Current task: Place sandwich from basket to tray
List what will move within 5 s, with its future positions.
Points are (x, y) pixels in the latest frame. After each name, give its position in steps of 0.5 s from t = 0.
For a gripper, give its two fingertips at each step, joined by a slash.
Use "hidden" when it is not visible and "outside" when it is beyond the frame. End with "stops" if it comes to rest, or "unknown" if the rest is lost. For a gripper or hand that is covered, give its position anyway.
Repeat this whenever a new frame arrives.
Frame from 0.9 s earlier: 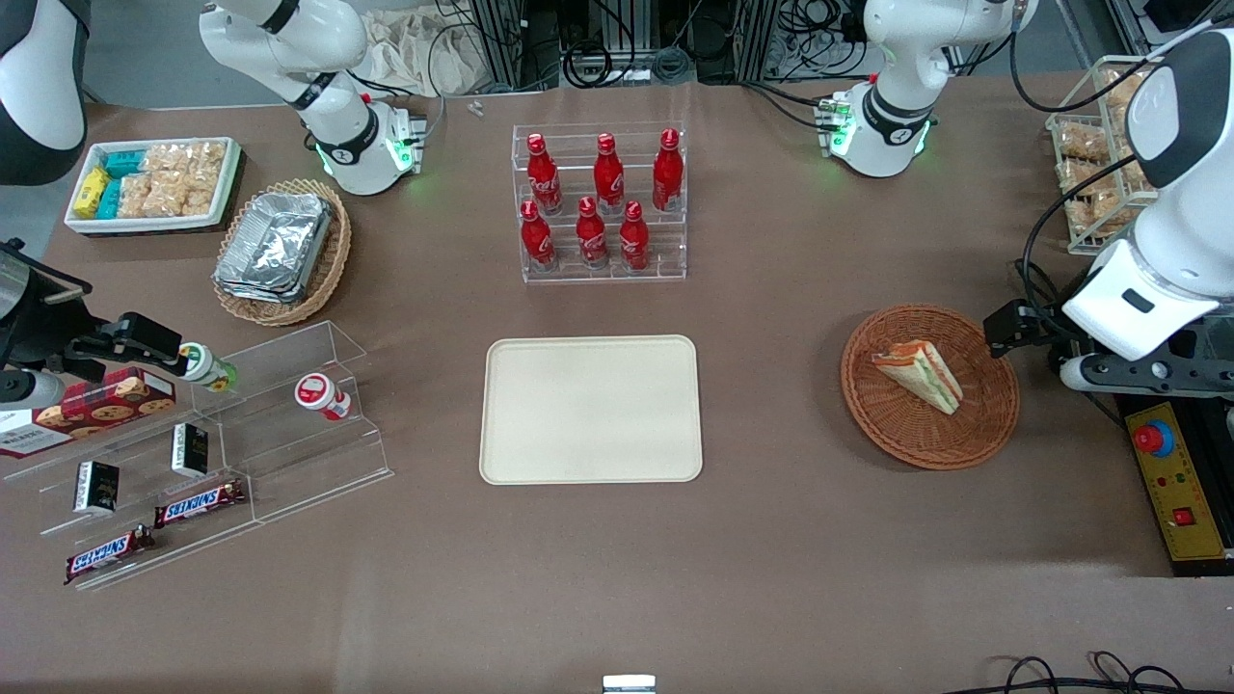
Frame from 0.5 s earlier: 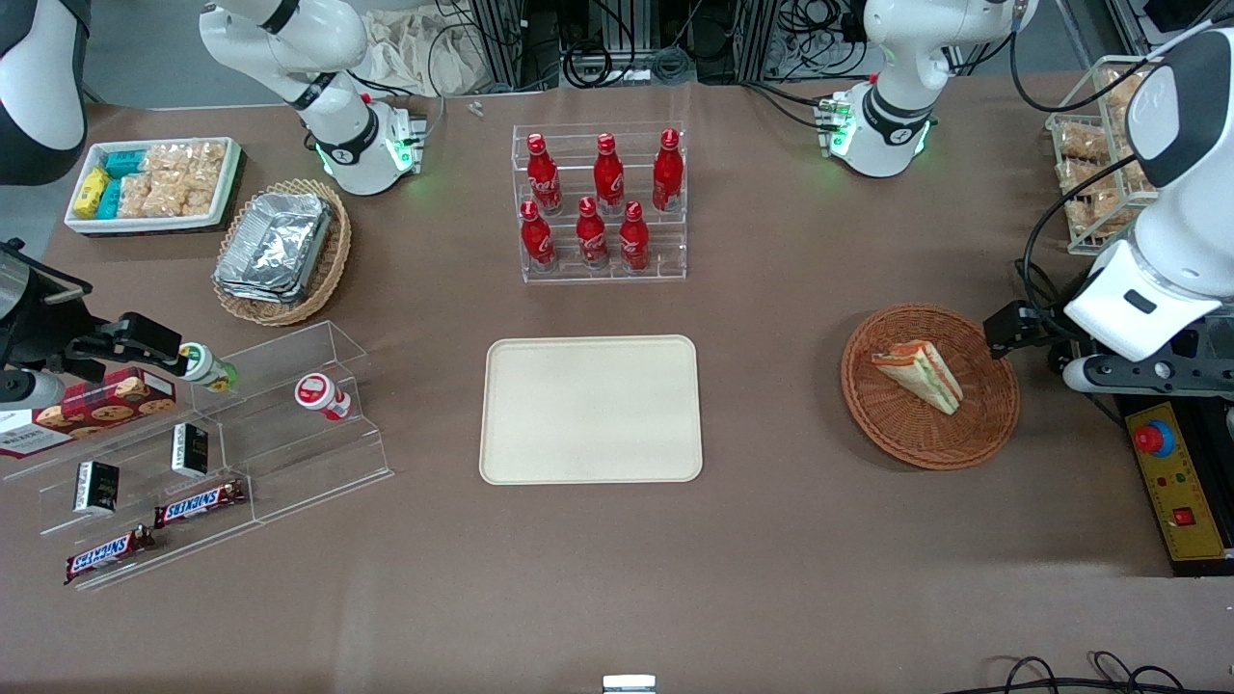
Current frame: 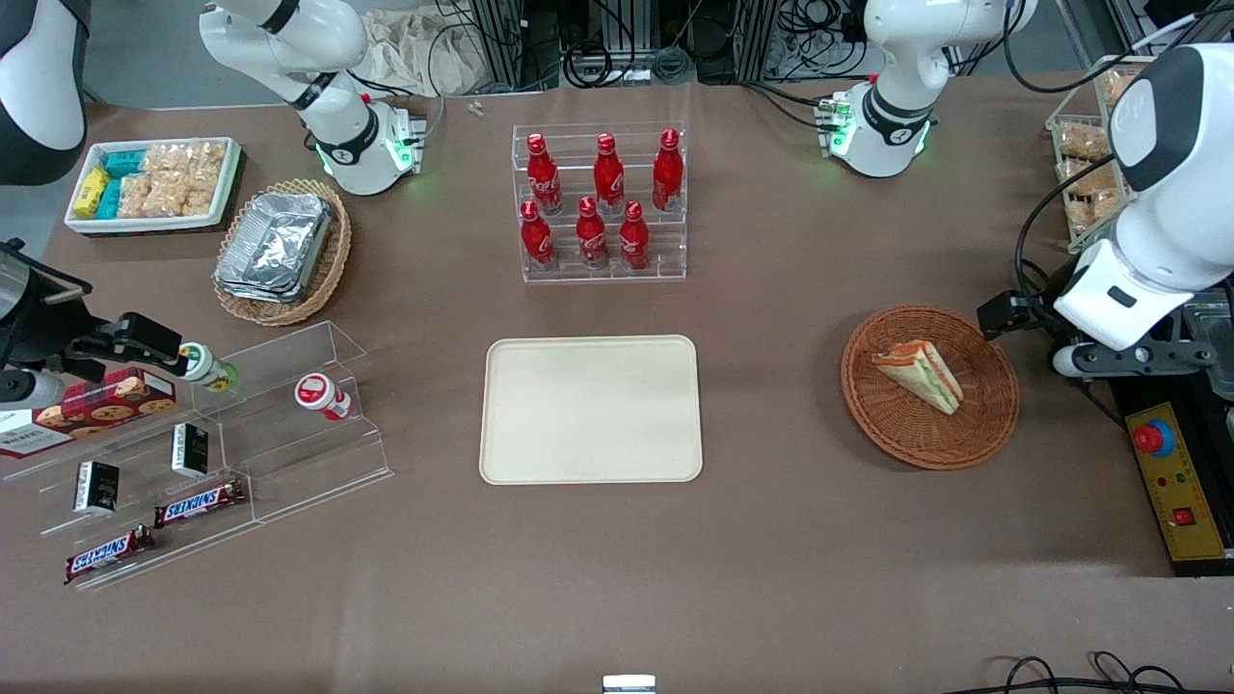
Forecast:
wrapped triangular sandwich: (920, 374) (920, 374) (920, 374) (920, 374) (920, 374) (920, 374) (943, 362) (970, 360) (888, 362) (763, 386) (679, 409)
gripper: (986, 334)/(1060, 331) (952, 339)/(1008, 320) (930, 355)/(973, 327) (917, 377)/(950, 343) (910, 387)/(938, 351) (907, 381)/(927, 356) (930, 368)/(939, 356) (984, 350)/(990, 342) (875, 349)/(884, 344) (744, 368)/(755, 367) (665, 388)/(674, 389)

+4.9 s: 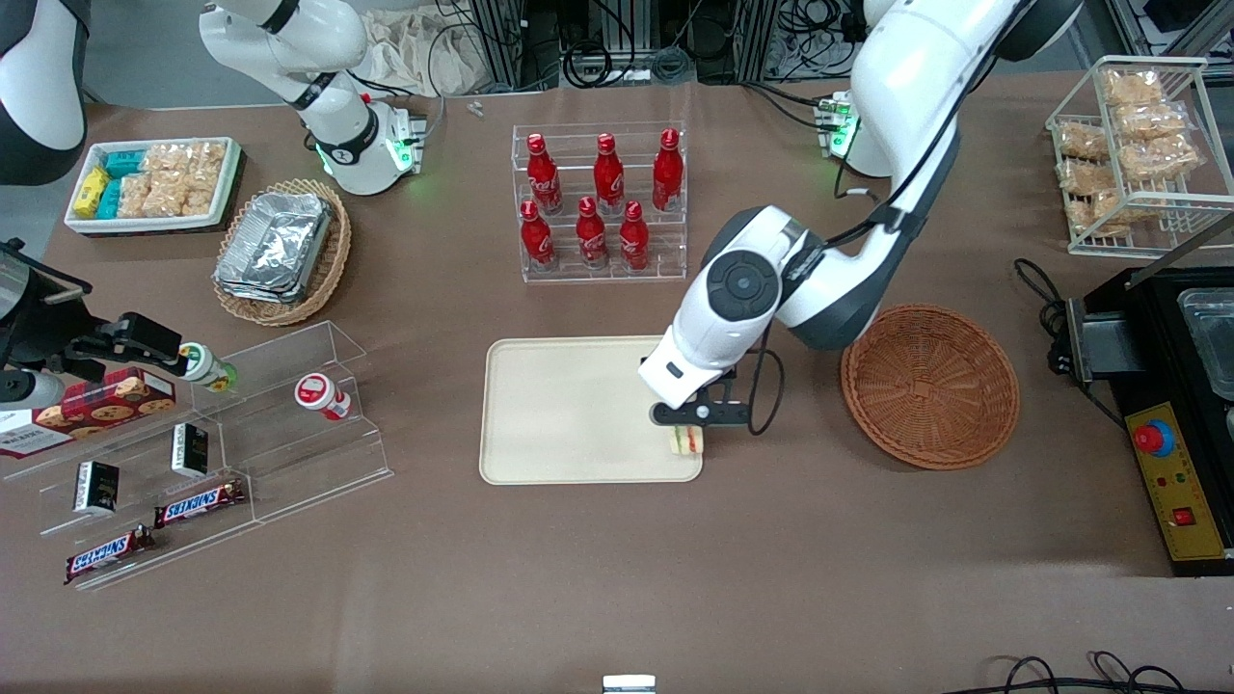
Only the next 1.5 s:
gripper: (671, 388)/(681, 388) (657, 392)/(665, 393) (650, 391)/(680, 394) (722, 373)/(784, 375)

